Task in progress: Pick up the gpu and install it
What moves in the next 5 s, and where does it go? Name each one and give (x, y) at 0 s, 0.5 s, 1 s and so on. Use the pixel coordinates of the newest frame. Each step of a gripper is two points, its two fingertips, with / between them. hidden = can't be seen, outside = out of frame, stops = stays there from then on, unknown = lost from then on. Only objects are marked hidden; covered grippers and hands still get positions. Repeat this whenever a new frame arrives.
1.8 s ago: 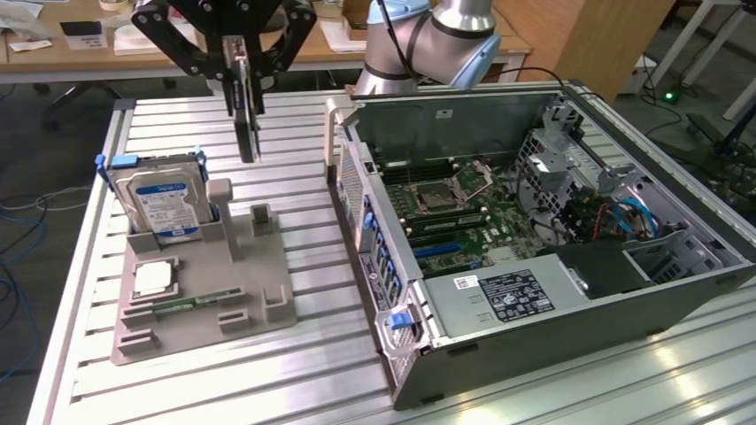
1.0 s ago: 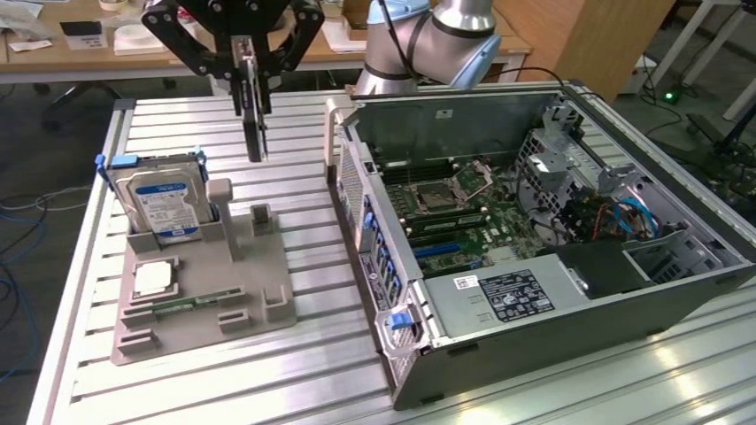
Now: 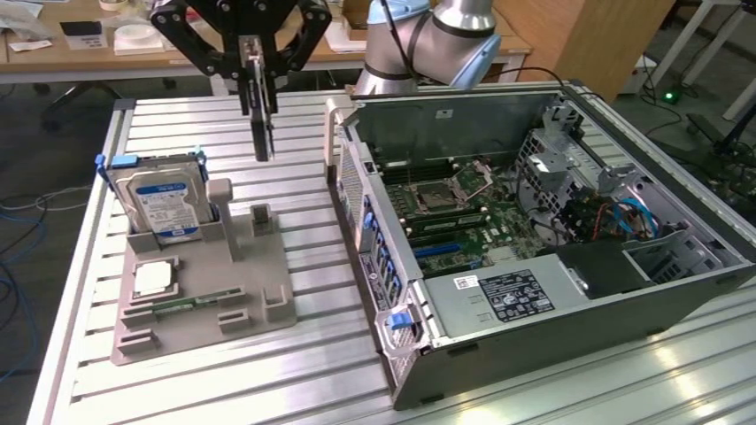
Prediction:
graphics card with black fan: (260, 104) (267, 103) (273, 103) (280, 103) (286, 102) (292, 102) (299, 101) (307, 101) (315, 101) (323, 100) (330, 100)
gripper: (269, 110)/(249, 111) (276, 109)/(255, 110) (281, 109)/(261, 110) (288, 108)/(268, 110) (291, 108)/(271, 109) (296, 108)/(277, 108) (302, 108)/(282, 108) (311, 107)/(292, 107) (319, 107)/(300, 106) (325, 106)/(306, 106) (332, 106)/(314, 105)

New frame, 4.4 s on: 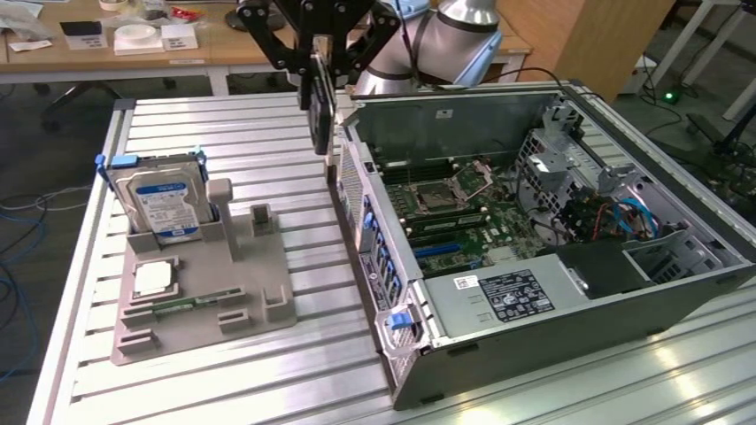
graphics card with black fan: (321, 100) (329, 100) (336, 100) (343, 99) (351, 99) (359, 99) (368, 99) (377, 99) (384, 99) (393, 99) (402, 98)
gripper: (324, 106)/(305, 106) (331, 106)/(313, 106) (338, 105)/(319, 105) (344, 105)/(325, 105) (350, 104)/(332, 104) (357, 104)/(339, 104) (366, 104)/(348, 103) (374, 103)/(357, 103) (381, 103)/(363, 102) (387, 103)/(370, 103) (396, 103)/(379, 103)

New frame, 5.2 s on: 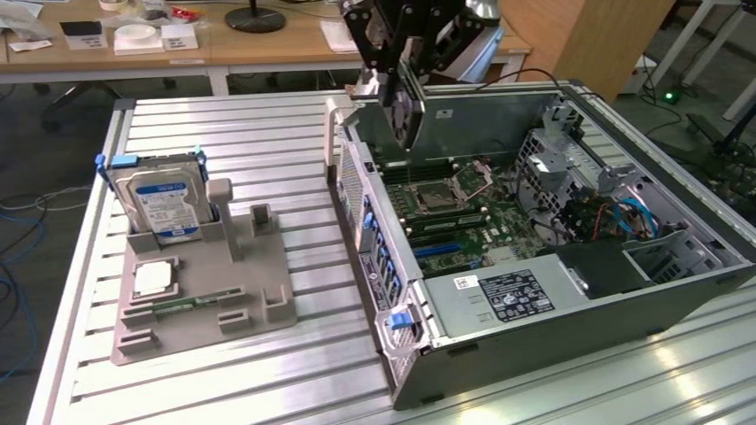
graphics card with black fan: (405, 98) (413, 98) (421, 99) (429, 99) (436, 99) (445, 99) (454, 99) (461, 99) (467, 99) (472, 99) (478, 99)
gripper: (401, 103)/(384, 103) (410, 103)/(394, 103) (417, 104)/(401, 103) (423, 104)/(407, 103) (429, 104)/(413, 104) (435, 104)/(419, 104) (446, 104)/(431, 104) (452, 105)/(437, 104) (458, 105)/(443, 104) (464, 105)/(449, 104) (469, 106)/(454, 106)

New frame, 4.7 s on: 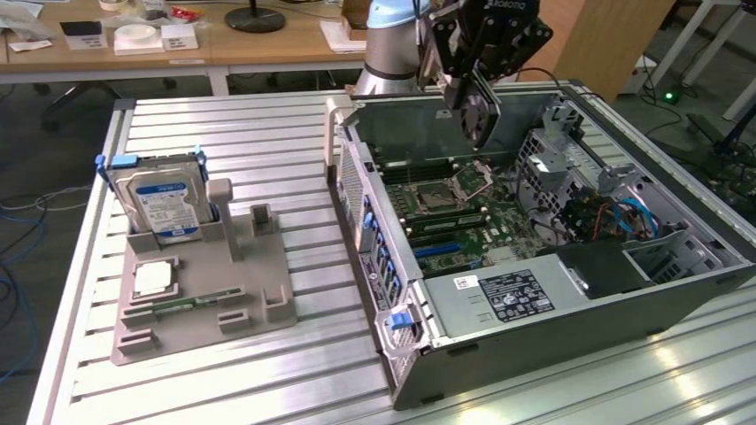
graphics card with black fan: (475, 99) (480, 99) (486, 99) (492, 99) (497, 99) (502, 99) (507, 99) (513, 99) (519, 98) (525, 97) (531, 97)
gripper: (466, 105)/(451, 105) (470, 106)/(456, 106) (476, 107)/(461, 107) (485, 107)/(470, 107) (492, 106)/(478, 107) (498, 106)/(484, 107) (503, 106)/(490, 107) (509, 106)/(496, 106) (516, 106)/(502, 106) (522, 106)/(509, 106) (529, 106)/(516, 106)

